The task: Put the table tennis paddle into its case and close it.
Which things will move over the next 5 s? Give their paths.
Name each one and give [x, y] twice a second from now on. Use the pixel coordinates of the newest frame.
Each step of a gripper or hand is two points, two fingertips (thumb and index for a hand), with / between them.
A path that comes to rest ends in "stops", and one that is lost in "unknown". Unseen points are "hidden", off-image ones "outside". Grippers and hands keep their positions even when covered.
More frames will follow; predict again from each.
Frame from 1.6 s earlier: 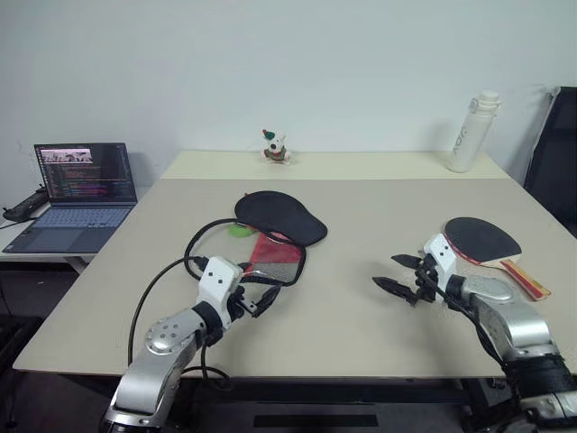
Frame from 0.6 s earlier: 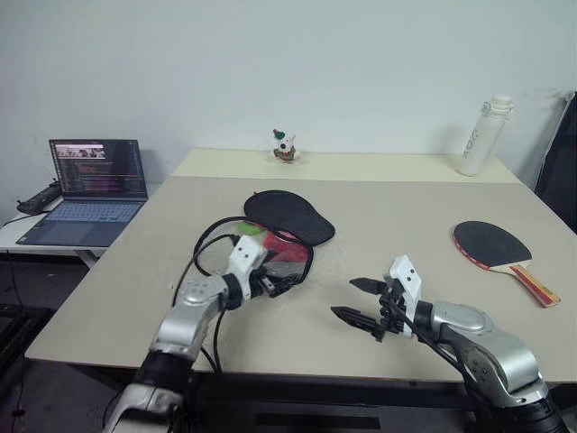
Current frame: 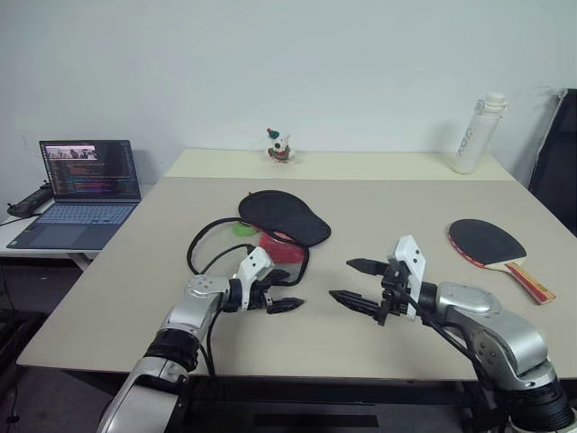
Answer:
black and red paddle case: [261, 237] [255, 242] [248, 246] [268, 253] [288, 257] [304, 261] [296, 263] [287, 265] [278, 266] [276, 263] [280, 257]
table tennis paddle: [496, 253] [497, 253] [498, 253] [497, 253] [492, 251] [488, 249] [483, 247] [478, 246] stops
green ring zipper pull: [244, 228] hidden hidden [245, 231] [256, 227] [265, 224] [261, 225] [257, 226] stops
left gripper: [290, 274]/[305, 301] [291, 277]/[302, 294] [292, 280]/[299, 287] [296, 282]/[301, 291] [291, 273]/[297, 290] [285, 255]/[295, 274] [272, 250]/[284, 267] [259, 245]/[273, 260] [257, 242]/[272, 257] [258, 242]/[273, 256] [262, 240]/[277, 255]
right gripper: [346, 262]/[328, 291] [359, 256]/[340, 283] [371, 249]/[351, 275] [374, 241]/[353, 265] [372, 233]/[350, 253] [368, 226]/[344, 240] [348, 239]/[335, 248] [328, 252]/[325, 256] [328, 252]/[326, 256] [322, 239]/[321, 243] [331, 231]/[330, 235]

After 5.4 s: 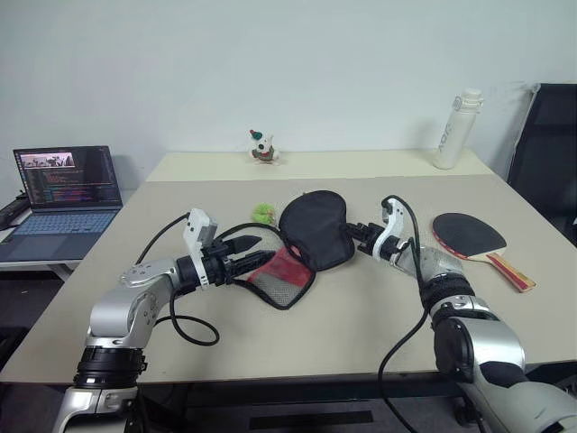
black and red paddle case: [288, 248] [305, 237] [322, 237] [334, 240] [337, 241] [335, 240] [347, 235] [351, 237] stops
green ring zipper pull: [264, 215] [280, 204] [298, 204] [310, 206] [311, 206] [309, 206] [315, 206] stops
left gripper: [262, 238]/[276, 253] [266, 236]/[279, 249] [271, 235]/[284, 249] [276, 233]/[289, 246] [277, 231]/[291, 244] [278, 230]/[291, 244] [278, 228]/[293, 241] [281, 225]/[295, 239] [294, 223]/[307, 240] [324, 222]/[334, 244] [333, 223]/[343, 247]
right gripper: [343, 226]/[343, 230] [362, 224]/[361, 227] [379, 235]/[377, 238] [388, 248]/[385, 252] [386, 251]/[384, 254] [380, 242]/[379, 245] [395, 233]/[394, 236] [391, 236]/[390, 239] [415, 234]/[407, 245] [478, 230]/[455, 252] [505, 241]/[485, 266]

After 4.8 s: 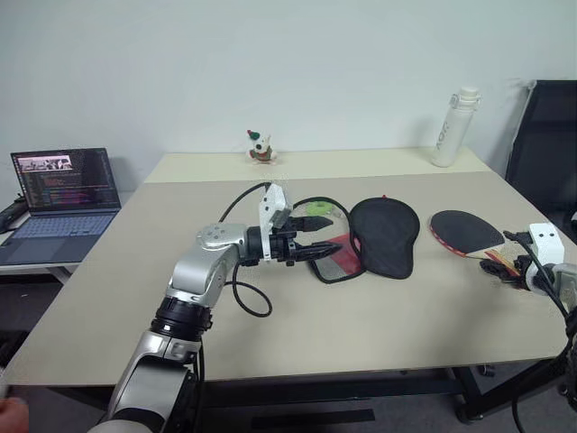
table tennis paddle: [475, 243] [474, 243] [459, 237] [456, 251] [456, 262] [455, 261] [460, 254] [405, 225] [378, 225] [379, 227] [373, 235]
left gripper: [334, 222]/[343, 246] [333, 224]/[342, 248] [331, 224]/[340, 249] [330, 226]/[340, 251] [332, 227]/[341, 252] [331, 228]/[340, 252] [324, 228]/[334, 251] [293, 239]/[303, 261] [280, 245]/[289, 268] stops
right gripper: [503, 234]/[480, 262] [508, 251]/[492, 271] [486, 259]/[474, 269] [483, 283]/[470, 290] [477, 281]/[460, 300] [469, 269]/[451, 284] [469, 269]/[459, 276] [408, 242]/[401, 247] [383, 243]/[374, 247] [384, 246]/[375, 251] [379, 251]/[369, 254]
human hand on the left: [2, 372]/[23, 403] [42, 368]/[58, 407] outside outside outside outside outside outside outside outside outside

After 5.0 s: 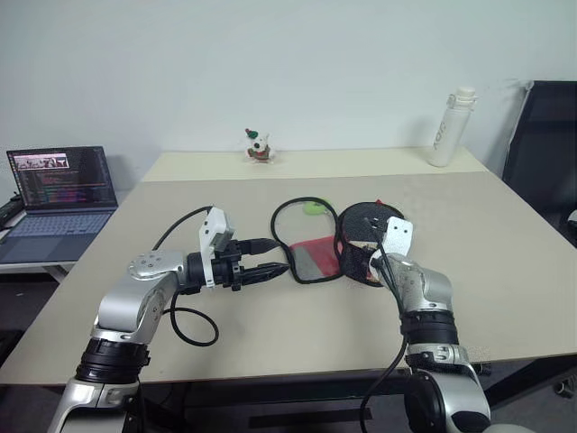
black and red paddle case: [343, 242] [343, 242] [343, 242] [345, 241] [350, 237] [380, 235] [381, 239] [381, 243] [370, 242] [353, 245] [326, 252]
table tennis paddle: [373, 235] [375, 235] [376, 235] [380, 235] [381, 235] [389, 236] [386, 236] [383, 235] [372, 235] [354, 237] [327, 244]
green ring zipper pull: [320, 207] [320, 207] [320, 207] [324, 206] [324, 206] hidden hidden [326, 205] [317, 206] [305, 209] [289, 214]
left gripper: [280, 243]/[290, 266] [270, 235]/[284, 253] [265, 236]/[266, 239] [277, 245]/[278, 248] [300, 232]/[301, 235] [352, 218]/[353, 221] [324, 217]/[325, 220] [300, 213]/[301, 216] [294, 214]/[295, 217] [290, 226]/[291, 228] [284, 251]/[285, 253]
right gripper: [379, 251]/[369, 254] [368, 207]/[347, 230] [383, 243]/[361, 263] [387, 240]/[363, 261] [397, 243]/[373, 263] [414, 242]/[387, 261] [405, 238]/[393, 250] [397, 240]/[397, 246] [381, 246]/[381, 252] [361, 253]/[361, 258] [334, 262]/[334, 266]

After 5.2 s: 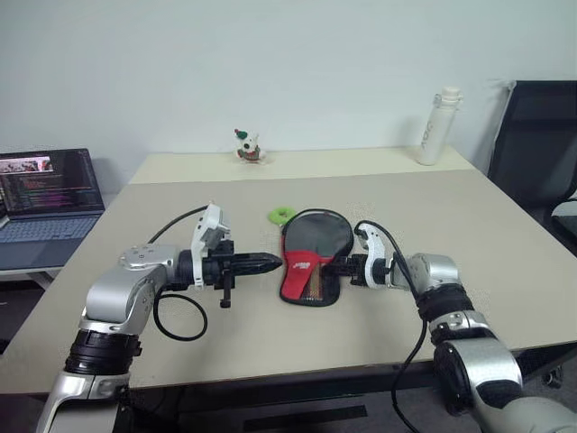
black and red paddle case: [316, 255] [325, 291] [333, 302] stops
table tennis paddle: [316, 247] [326, 281] [334, 291] stops
green ring zipper pull: [282, 216] [279, 242] [282, 249] [284, 250] [284, 250] [284, 250] [284, 250] [282, 250] [284, 251] [288, 228] [305, 224]
left gripper: [282, 261]/[282, 263] [287, 287]/[287, 290] [291, 289]/[291, 291] [289, 286]/[289, 289] [283, 273]/[287, 277] [272, 248]/[286, 256] [266, 233]/[289, 243] [270, 245]/[287, 255] [279, 252]/[283, 255] [284, 229]/[288, 232] [301, 224]/[304, 227]
right gripper: [324, 265]/[323, 270] [338, 301]/[337, 306] [347, 311]/[346, 315] [356, 307]/[355, 311] [354, 299]/[351, 306] [335, 283]/[326, 299] [319, 271]/[305, 292] [320, 269]/[307, 289] [308, 271]/[295, 290] [311, 274]/[298, 292] [314, 280]/[301, 298]

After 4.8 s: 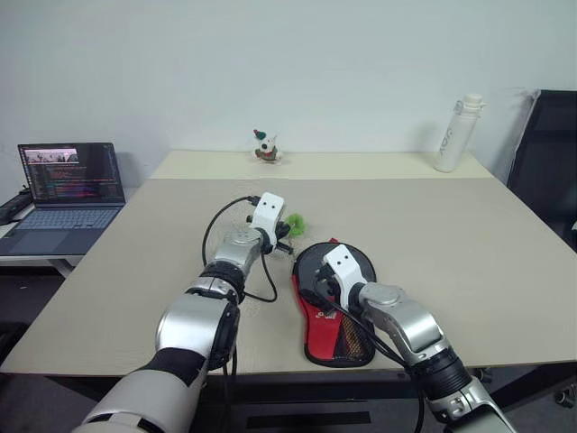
green ring zipper pull: [293, 225] [323, 224] hidden [330, 231] [329, 235] [330, 235] [330, 235] [330, 235] [330, 235] [330, 233] [324, 232]
left gripper: [288, 226]/[291, 228] [320, 223]/[323, 226] [337, 225]/[341, 228] [337, 228]/[345, 235] [344, 203]/[366, 221] [318, 215]/[337, 240] [318, 250]/[335, 279] [317, 268]/[332, 297] [317, 277]/[331, 306] [319, 273]/[334, 303] [317, 269]/[333, 301]
right gripper: [313, 274]/[300, 292] [315, 289]/[303, 306] [316, 296]/[306, 313] [314, 298]/[303, 316] [312, 299]/[300, 318] [318, 303]/[299, 331] [349, 287]/[333, 314] [362, 267]/[345, 289] [369, 236]/[347, 249] [356, 220]/[334, 225] [329, 228]/[318, 231]

